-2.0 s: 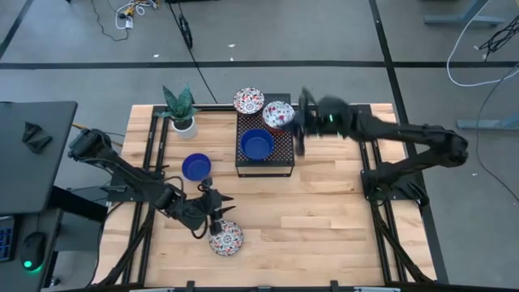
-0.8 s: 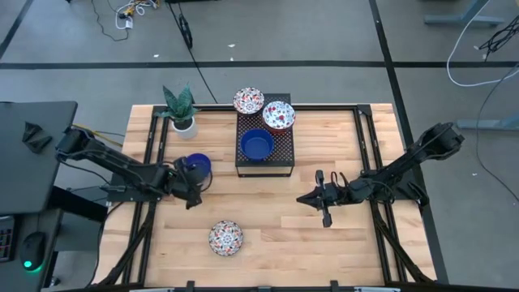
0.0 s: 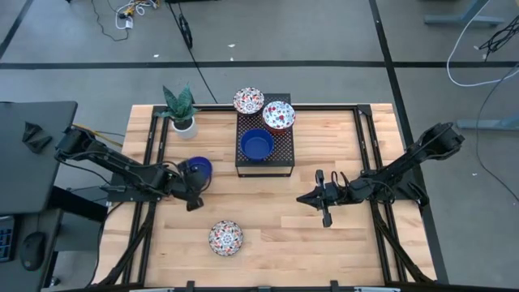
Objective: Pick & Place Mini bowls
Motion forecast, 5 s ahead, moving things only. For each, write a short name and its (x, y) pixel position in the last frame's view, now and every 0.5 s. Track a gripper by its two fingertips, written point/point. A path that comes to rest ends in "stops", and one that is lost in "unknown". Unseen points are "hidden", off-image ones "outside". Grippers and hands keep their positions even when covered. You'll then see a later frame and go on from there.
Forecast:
small blue bowl: (198, 170) (218, 161) (247, 144) (253, 137) (254, 140) stops
robot's left gripper: (204, 181)/(205, 184) (222, 179)/(222, 179) (252, 163)/(252, 164) (257, 150)/(257, 151) (257, 152)/(257, 153) (257, 150)/(258, 157) (239, 162)/(240, 168) (228, 236)/(228, 241) (224, 245)/(220, 257) (224, 250)/(220, 259) (224, 249)/(221, 255)

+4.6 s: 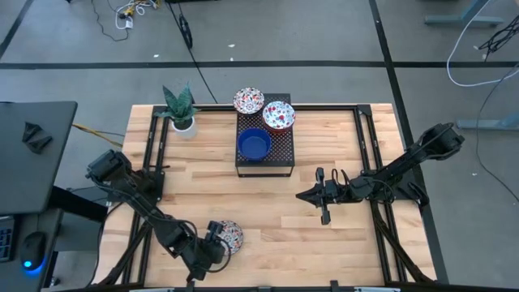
floral patterned bowl: (226, 238) (227, 238) (227, 237) (228, 236) (239, 216) (246, 146) (248, 99) (249, 94) (253, 94) (251, 93) (249, 95)
robot's left gripper: (224, 249)/(221, 258) (224, 248)/(221, 255) (223, 250)/(220, 257) (224, 251)/(223, 253) (232, 240)/(232, 241) (247, 161)/(247, 162) (254, 103)/(254, 103) (256, 107)/(256, 108) (259, 105)/(259, 106) (259, 105)/(259, 106) (254, 107)/(254, 107)

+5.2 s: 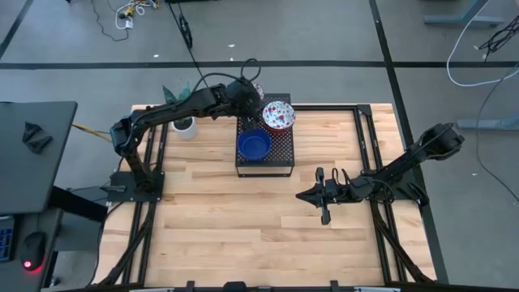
robot's left gripper: (254, 107)/(255, 108) (255, 107)/(255, 109) (255, 106)/(256, 111) (254, 103)/(256, 109) (258, 106)/(258, 107) (259, 105)/(259, 105) (270, 94)/(270, 94) (268, 96)/(269, 96) (268, 97)/(268, 97) (256, 91)/(256, 91) (233, 121)/(233, 121)

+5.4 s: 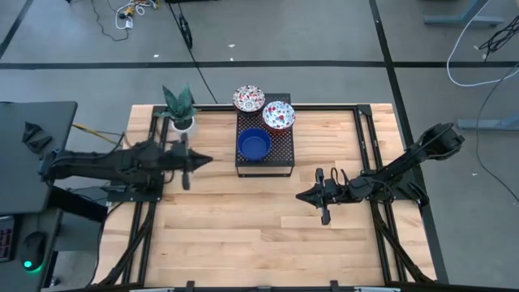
robot's left gripper: (214, 158)/(214, 158) (199, 163)/(199, 164) (202, 168)/(202, 168) (203, 173)/(203, 174) stops
robot's right gripper: (296, 197)/(296, 196) (296, 196)/(296, 196) (296, 196)/(296, 196) (296, 197)/(296, 196) (307, 183)/(307, 183) (312, 170)/(312, 170) (319, 169)/(319, 169) (326, 165)/(326, 165) (325, 177)/(325, 177) (324, 184)/(324, 184) (324, 191)/(324, 191)

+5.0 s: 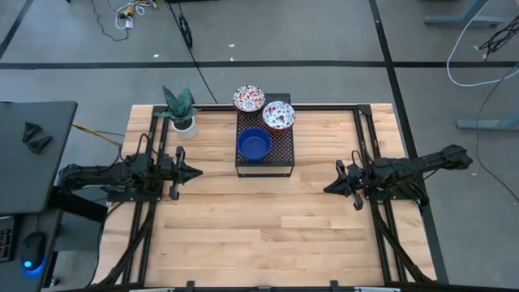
robot's right gripper: (324, 191)/(324, 191) (324, 191)/(324, 190) (325, 191)/(324, 190) (327, 180)/(327, 179) (327, 174)/(326, 172) stops

